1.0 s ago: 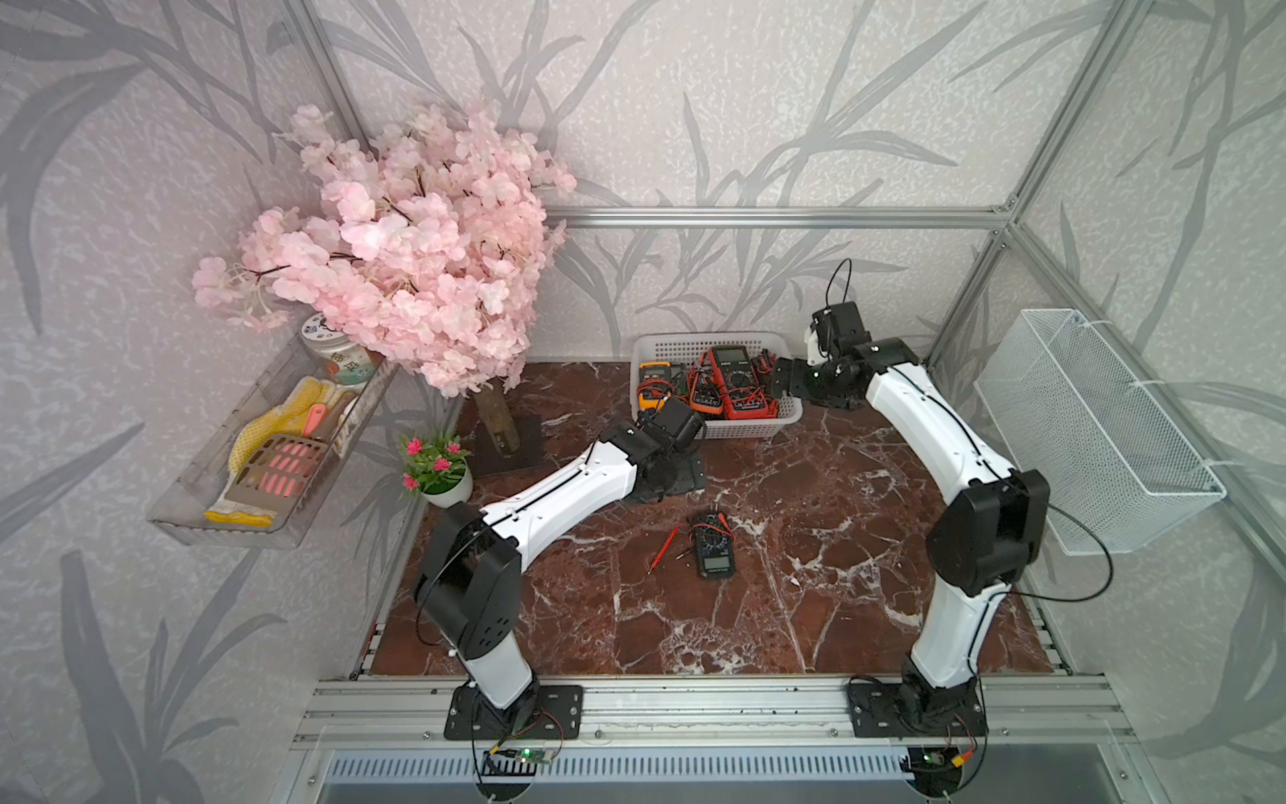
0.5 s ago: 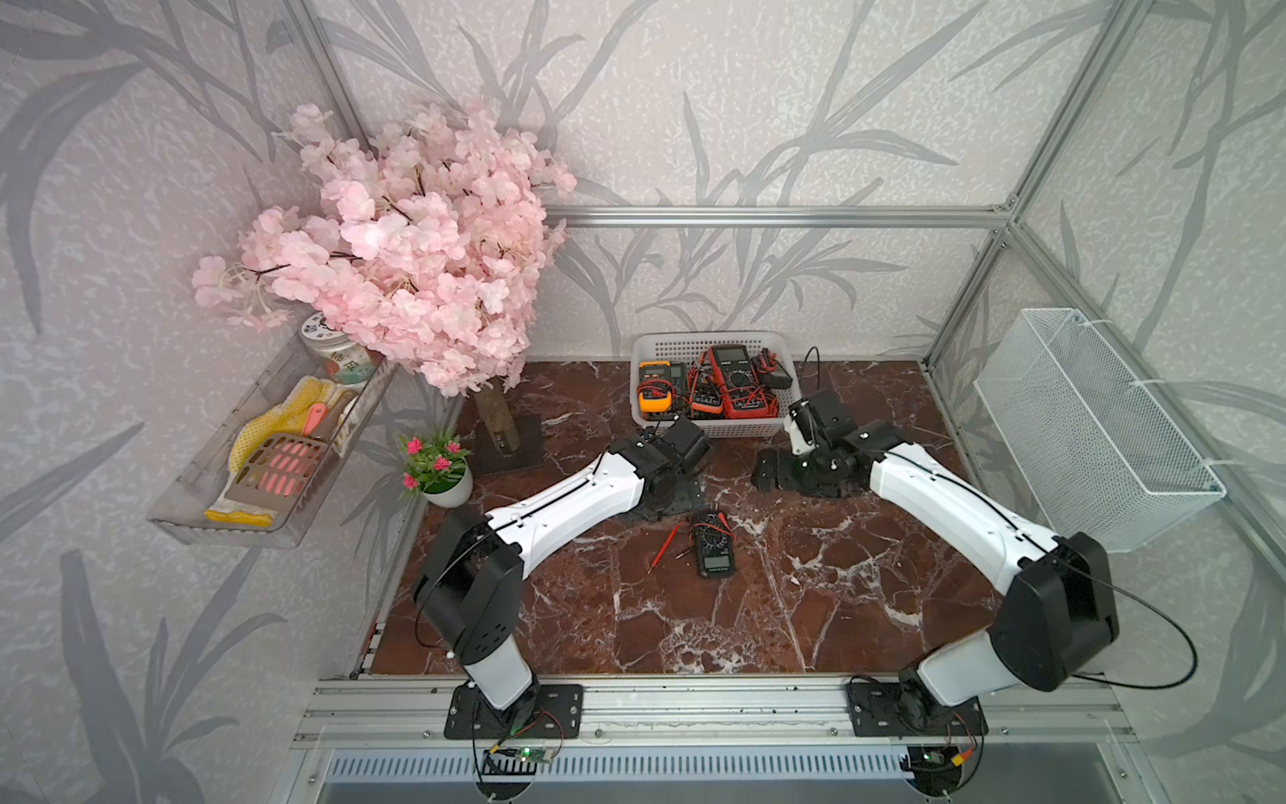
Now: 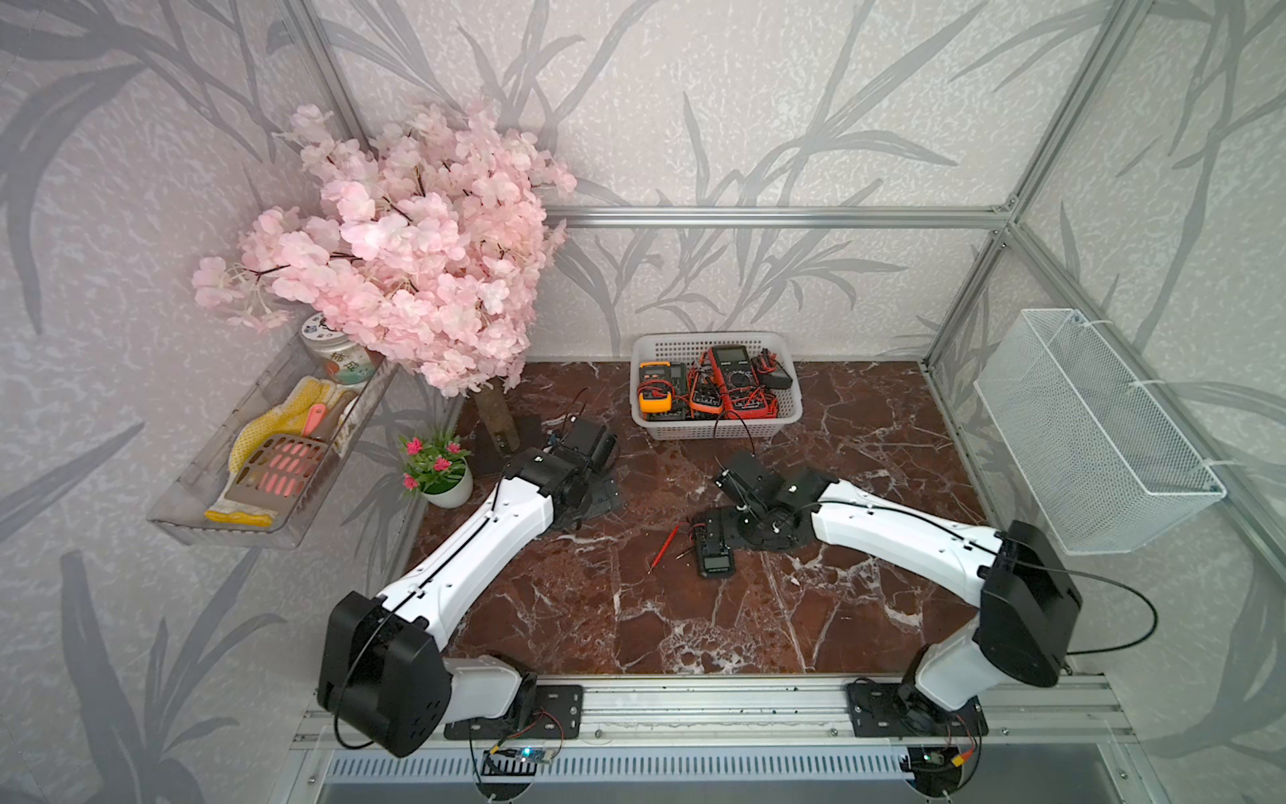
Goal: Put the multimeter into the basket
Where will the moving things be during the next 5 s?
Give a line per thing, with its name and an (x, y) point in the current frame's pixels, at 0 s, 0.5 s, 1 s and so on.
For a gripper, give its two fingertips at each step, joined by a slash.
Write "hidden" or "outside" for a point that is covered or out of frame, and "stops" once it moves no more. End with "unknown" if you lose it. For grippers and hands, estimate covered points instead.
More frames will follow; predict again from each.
black multimeter with red leads: (713, 545) (713, 545) (713, 545) (712, 534) (713, 480) (727, 356) (703, 380) (703, 384) stops
left gripper: (589, 521)/(615, 505) (581, 519)/(606, 501) (576, 520)/(600, 503) (574, 518)/(598, 501) (571, 513)/(597, 494) (573, 505)/(599, 488) (573, 503)/(601, 488) (558, 485)/(588, 476) (543, 467)/(575, 463) (523, 459)/(555, 459) (482, 495)/(504, 490)
right gripper: (711, 539)/(711, 517) (692, 547)/(732, 547) (690, 549)/(733, 548) (692, 537)/(731, 535) (695, 480)/(731, 478) (711, 360)/(745, 358) (687, 382)/(721, 378) (717, 375)/(740, 363) (746, 369)/(759, 348) (782, 380)/(787, 353) (845, 462)/(853, 441)

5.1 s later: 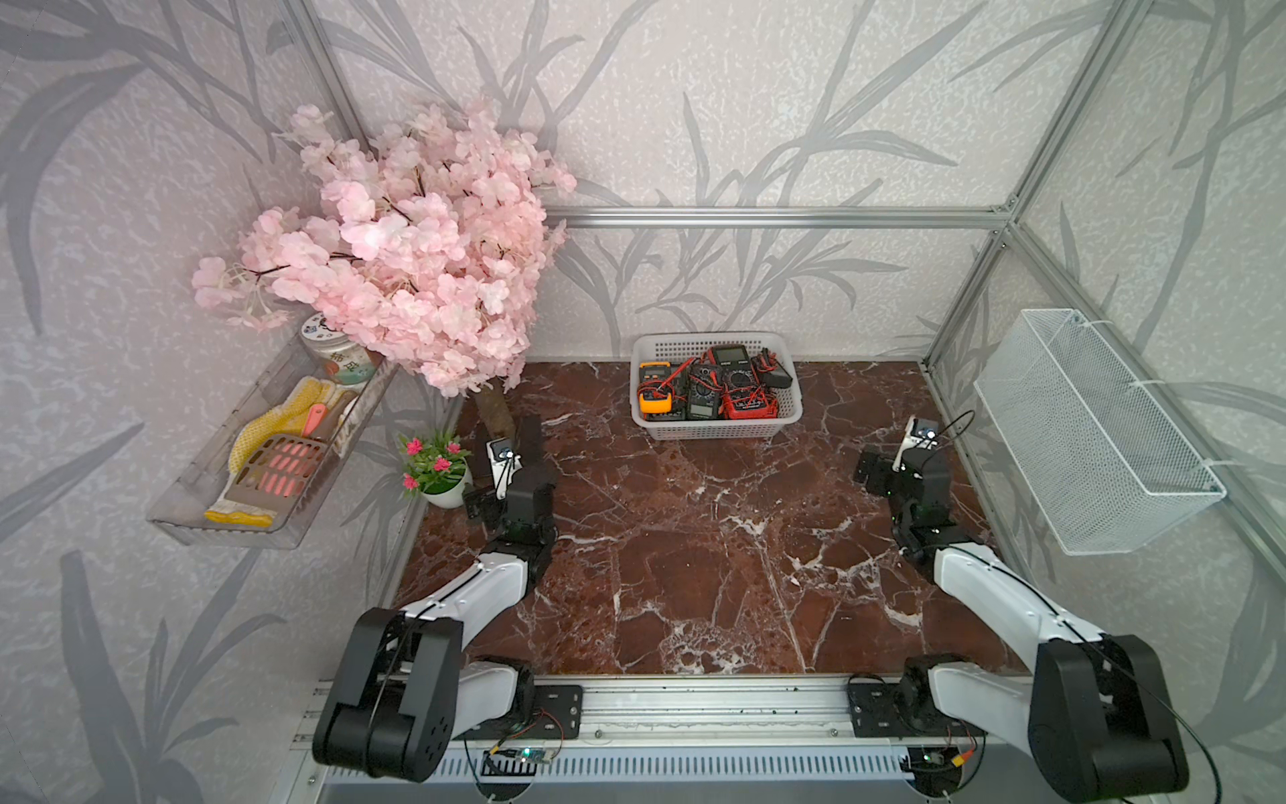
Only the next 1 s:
left gripper: (474, 503)/(494, 496) (484, 496)/(514, 492) (488, 488)/(518, 484)
right gripper: (858, 478)/(866, 458) (846, 500)/(852, 482) (844, 494)/(850, 476)

